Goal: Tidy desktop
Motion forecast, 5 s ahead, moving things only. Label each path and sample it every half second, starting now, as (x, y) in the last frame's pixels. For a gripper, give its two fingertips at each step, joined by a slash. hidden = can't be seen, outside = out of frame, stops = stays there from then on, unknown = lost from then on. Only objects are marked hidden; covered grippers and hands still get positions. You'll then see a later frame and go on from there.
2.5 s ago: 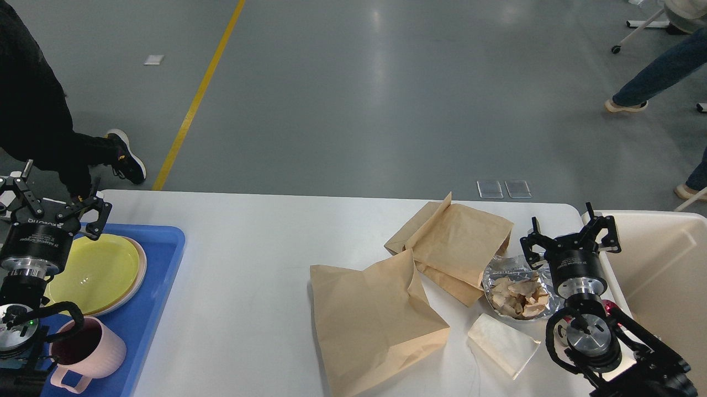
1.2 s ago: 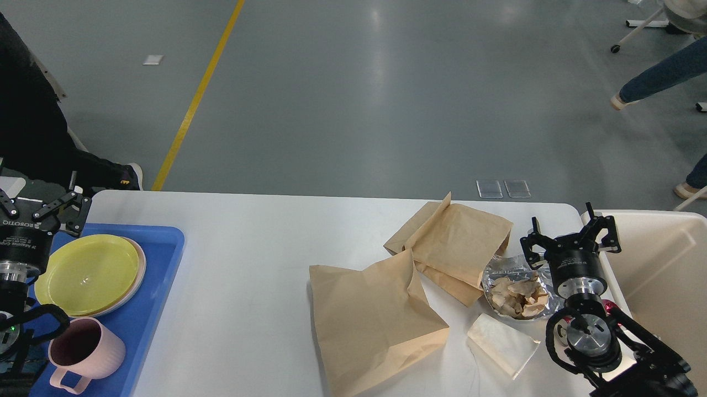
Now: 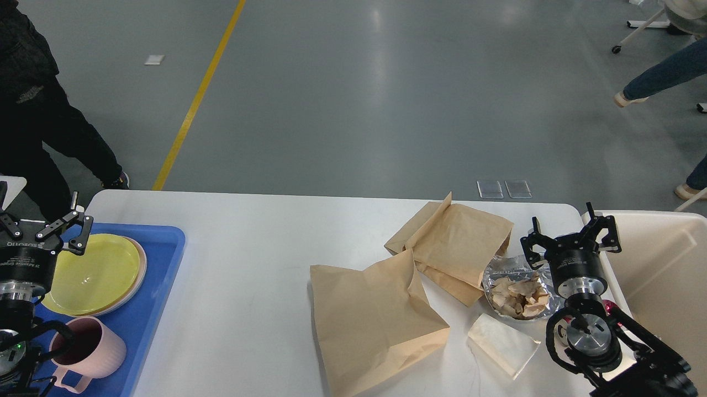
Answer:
robot's left gripper: (11, 182)/(75, 190) (92, 193)/(144, 207) (108, 190)/(156, 206) (123, 189)/(172, 205) stops
robot's right gripper: (587, 198)/(538, 212) (587, 199)/(538, 212) (587, 198)/(538, 212) (587, 198)/(538, 212) (587, 198)/(538, 212) (587, 198)/(538, 212) (584, 196)/(535, 211) (614, 176)/(562, 192) (569, 184)/(525, 208) (567, 159)/(522, 184) (541, 125)/(513, 167)

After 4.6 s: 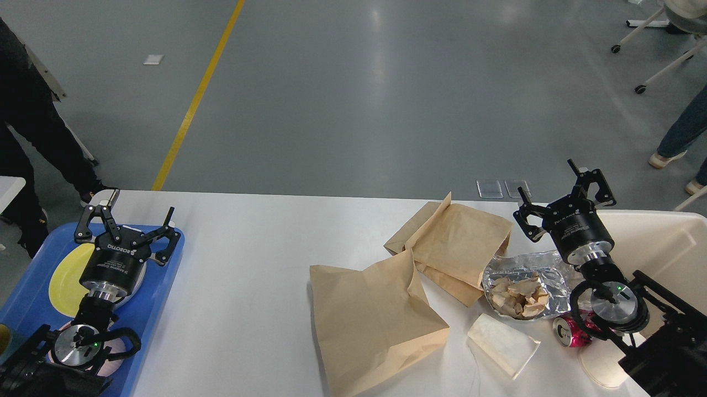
large brown paper bag: (373, 322) (373, 322) (373, 322) (373, 322) (373, 322) (373, 322) (373, 322) (373, 322) (374, 321) (365, 316) (375, 285)
robot's right gripper: (564, 154)/(519, 180) (527, 115)/(514, 161) (435, 134)/(471, 158) (479, 207)/(545, 197) (438, 236)/(500, 236) (400, 296)/(449, 277) (405, 305)/(449, 291) (394, 309)/(435, 300) (404, 310)/(408, 309) (397, 322)/(397, 322) (399, 306)/(399, 306)

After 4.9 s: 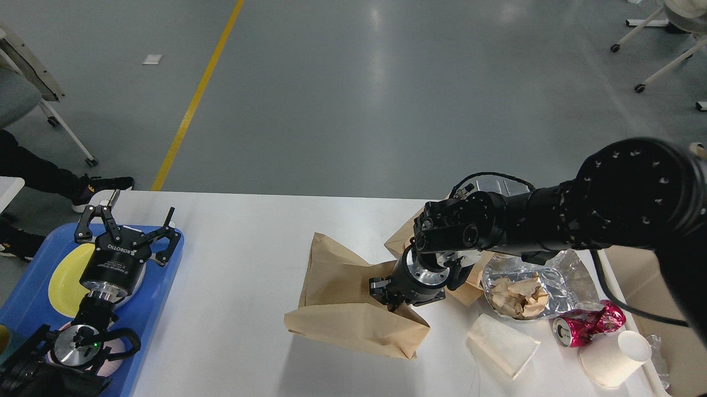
large brown paper bag: (356, 301) (437, 235) (499, 181) (653, 183) (704, 271) (677, 305) (673, 313) (669, 319) (664, 346) (663, 355) (663, 355)
robot's right gripper: (393, 310)/(393, 310) (476, 249)/(476, 249) (542, 194)/(542, 194) outside outside outside (689, 365)/(689, 365) (672, 335)/outside (695, 325)/outside (672, 192)/outside (523, 181)/(590, 171)

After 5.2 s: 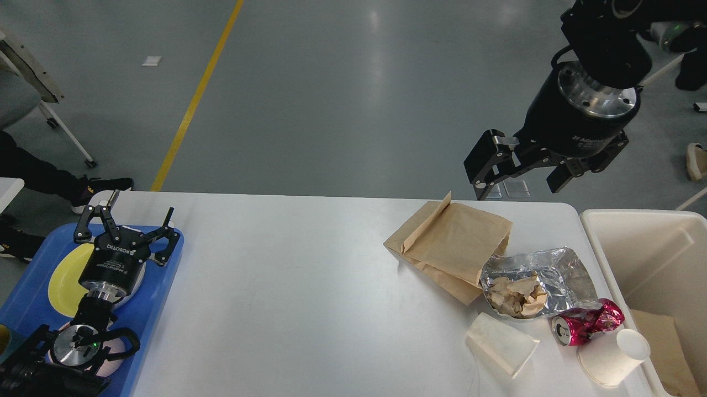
robot's right gripper: (485, 194)/(552, 185) (471, 183)/(534, 182) (465, 223)/(509, 236) (459, 244)/(498, 261) (437, 261)/(456, 271) (438, 280)/(438, 280) (461, 275)/(461, 275) (462, 284)/(462, 284) (442, 280)/(484, 294) (455, 232)/(506, 238) (462, 194)/(530, 187)

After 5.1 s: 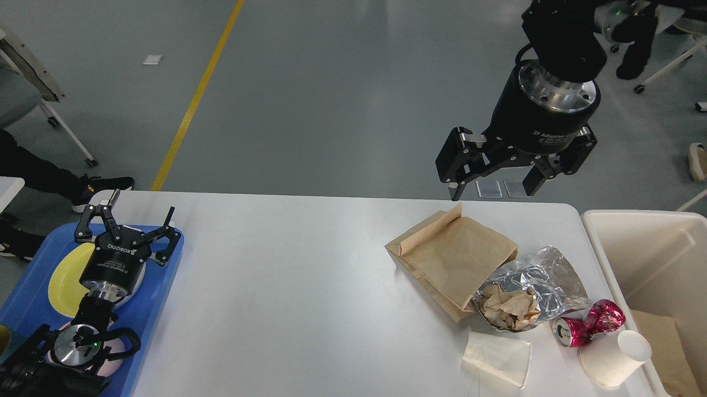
robot's right gripper: (458, 195)/(527, 188) (431, 233)/(482, 225) (428, 295)/(459, 271) (445, 294)/(464, 276) (451, 292)/(451, 292) (441, 299)/(450, 291) (444, 240)/(494, 226) (466, 157)/(535, 147) (489, 174)/(559, 172) (508, 224)/(553, 245) (484, 242)/(521, 269)

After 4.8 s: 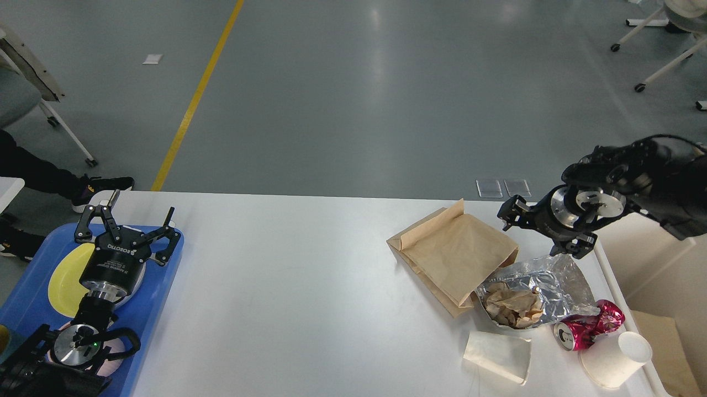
folded brown paper bag: (455, 256) (455, 256) (447, 252) (439, 251) (442, 244) (445, 235) (449, 226) (494, 212) (550, 196) (630, 195) (692, 219)
foil tray with crumpled paper: (536, 290) (536, 290) (526, 287) (515, 284) (526, 263) (540, 242) (556, 220) (605, 214) (661, 208) (706, 215) hidden
robot's right gripper: (499, 241)/(540, 264) (476, 246)/(512, 272) (461, 249)/(483, 267) (460, 265)/(460, 265) (467, 259)/(467, 259) (475, 231)/(475, 231) (480, 215)/(480, 215) (481, 213)/(481, 213) (547, 185)/(547, 185) (679, 189)/(679, 189) outside

